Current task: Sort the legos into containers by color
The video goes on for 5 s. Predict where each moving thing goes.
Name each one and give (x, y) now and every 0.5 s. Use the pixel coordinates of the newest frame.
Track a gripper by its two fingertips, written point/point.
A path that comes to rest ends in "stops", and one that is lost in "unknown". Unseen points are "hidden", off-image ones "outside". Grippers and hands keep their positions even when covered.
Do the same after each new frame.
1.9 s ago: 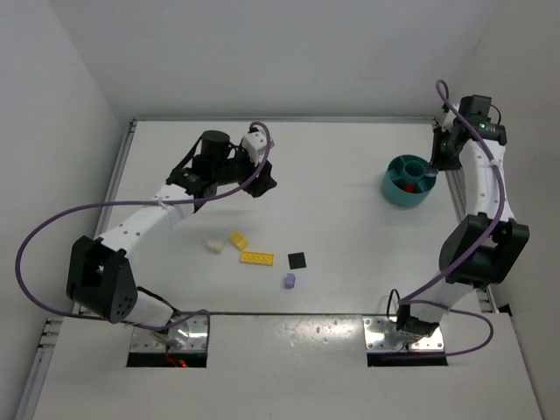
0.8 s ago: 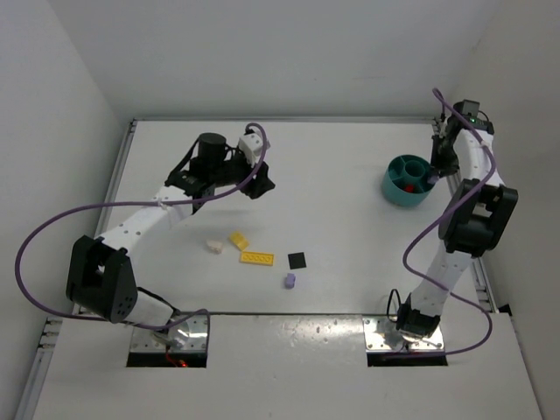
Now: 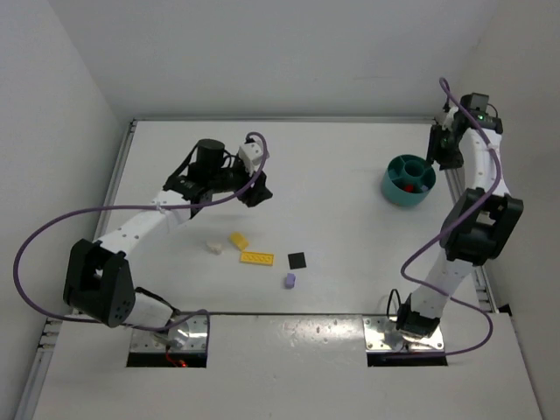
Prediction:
purple lego brick: (290, 281) (290, 281) hidden hidden hidden hidden (304, 176) (313, 179) (310, 175) (306, 183) (311, 185)
robot's left gripper: (262, 180)/(273, 195) (269, 260)/(267, 279) (288, 275)/(281, 294) (294, 268)/(288, 287) (294, 275)/(290, 285) (295, 254)/(293, 265) (300, 173)/(304, 182) (312, 176)/(316, 184) (312, 171)/(316, 179) (304, 180)/(309, 187) (310, 182)/(314, 190)
robot's right gripper: (427, 166)/(440, 168) (406, 169)/(418, 171) (404, 170)/(415, 172) (401, 171)/(414, 173) (401, 171)/(414, 174) (384, 178)/(394, 181) (351, 176)/(350, 184) (324, 183)/(323, 192) (318, 182)/(317, 191) (315, 176)/(315, 185) (314, 174)/(314, 184)

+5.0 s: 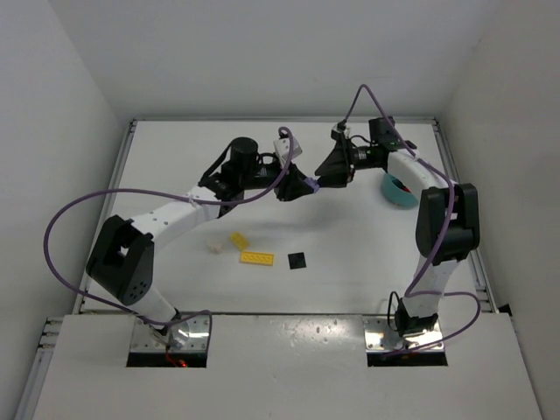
purple lego brick: (312, 185) (316, 185) (317, 185) (339, 171) (383, 160) (430, 174) (441, 176) (436, 175) (433, 175) (425, 182) (423, 183)
robot's left gripper: (310, 182)/(314, 190) (313, 179)/(317, 188) (310, 176)/(317, 189) (291, 185)/(299, 203) (285, 185)/(294, 203) (284, 184)/(293, 202) (284, 184)/(293, 202) (284, 184)/(293, 202) (284, 184)/(293, 201) (284, 183)/(294, 201) (265, 187)/(276, 210)
robot's right gripper: (314, 174)/(314, 184) (310, 179)/(310, 186) (310, 181)/(310, 187) (328, 176)/(327, 181) (377, 160)/(386, 161) (428, 171)/(439, 173) (437, 176)/(448, 178) (432, 174)/(442, 177) (430, 173)/(440, 176) (425, 172)/(439, 176) (424, 157)/(436, 160)

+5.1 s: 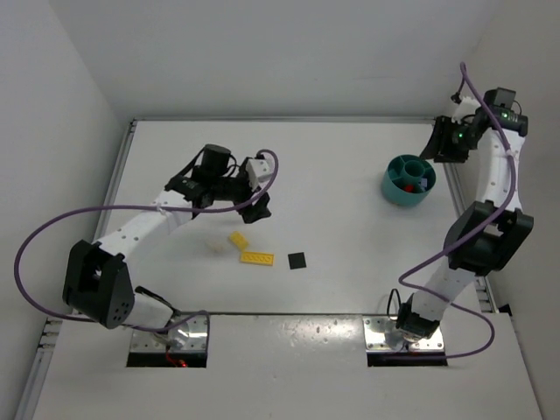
white lego brick: (214, 247) (214, 247) (214, 247) (214, 247) (214, 247) hidden (254, 194) (279, 202) (302, 209) stops
robot's left gripper: (261, 190)/(270, 214) (210, 218)/(214, 238) (215, 222)/(214, 243) (219, 228)/(215, 250) (214, 237)/(210, 256) (219, 243)/(217, 250) (248, 198)/(247, 204) (297, 208)/(294, 213) (303, 209)/(300, 214) stops
robot's right gripper: (421, 158)/(433, 160) (387, 190)/(398, 190) (370, 203)/(380, 202) (364, 206)/(373, 204) (361, 207)/(371, 204) (358, 208)/(367, 206) (346, 198)/(353, 195) (325, 188)/(330, 185) (311, 208)/(316, 202) (303, 218)/(306, 210) (302, 215)/(304, 212)

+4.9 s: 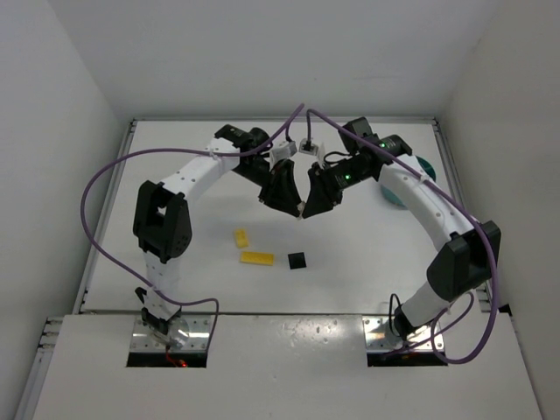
white lego brick: (301, 210) (299, 212) (323, 196) (363, 161) (395, 159) (399, 163) (393, 173) hidden hidden hidden hidden
robot's left gripper: (303, 210)/(300, 215) (306, 203)/(294, 219) (266, 173)/(279, 189) (255, 156)/(273, 172) (251, 154)/(270, 170) (250, 154)/(270, 169) (244, 159)/(263, 172) (275, 237)/(280, 264) (295, 245)/(296, 274) stops
robot's right gripper: (303, 215)/(304, 211) (303, 216)/(304, 213) (324, 205)/(327, 201) (366, 159)/(372, 157) (393, 158)/(399, 157) (399, 160)/(405, 160) (392, 159)/(405, 159) (393, 164)/(406, 163) (390, 176)/(403, 174) stops

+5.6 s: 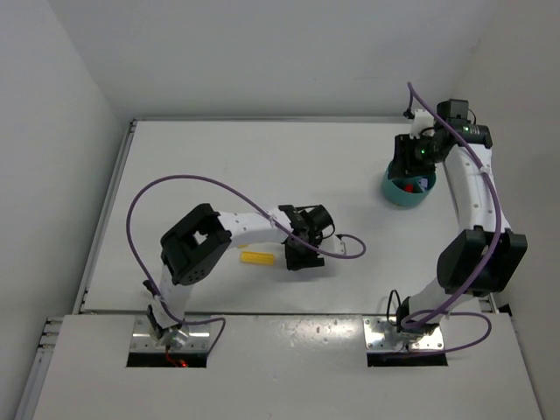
black square lego plate: hidden hidden hidden hidden hidden hidden hidden (411, 117) (429, 131) (431, 148) (425, 157)
robot's left gripper: (296, 255)/(296, 270) (297, 256)/(298, 270) (302, 213)/(307, 229) (317, 210)/(322, 225) (322, 202)/(327, 217) (322, 202)/(327, 217) (320, 199)/(327, 220) (300, 187)/(310, 211) (287, 188)/(297, 211) (288, 190)/(296, 213) (289, 193)/(297, 218)
robot's right gripper: (390, 176)/(402, 175) (387, 179)/(399, 178) (360, 192)/(373, 196) (343, 193)/(351, 196) (330, 205)/(336, 207) (329, 208)/(331, 209) (334, 199)/(334, 199) (376, 147)/(377, 147) (430, 130)/(431, 129) (437, 149)/(438, 148) (428, 158)/(429, 158)

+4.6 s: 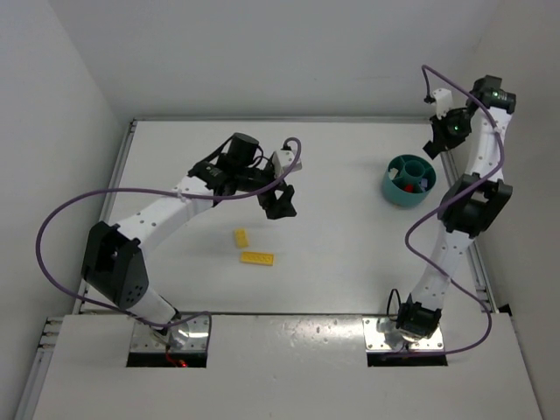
long yellow lego plate: (257, 258) (257, 258) (257, 258) (257, 258) (257, 258) (257, 258) (259, 257) (272, 240) (299, 216) (312, 214) (315, 211)
robot's left gripper: (288, 190)/(296, 213) (289, 194)/(297, 218) (290, 194)/(297, 219) (276, 200)/(283, 225) (237, 241)/(235, 265) (259, 246)/(253, 267) (258, 252)/(255, 265) (265, 245)/(265, 254) (300, 208)/(303, 218) (310, 212)/(312, 222) (313, 209)/(315, 219)
robot's right gripper: (434, 151)/(434, 151) (428, 159)/(428, 159) (424, 162)/(427, 161) (417, 153)/(429, 147) (387, 186)/(394, 182) (373, 197)/(380, 196) (361, 204)/(369, 204) (348, 209)/(354, 211) (331, 205)/(338, 207) (324, 209)/(331, 209) (324, 209)/(326, 209)

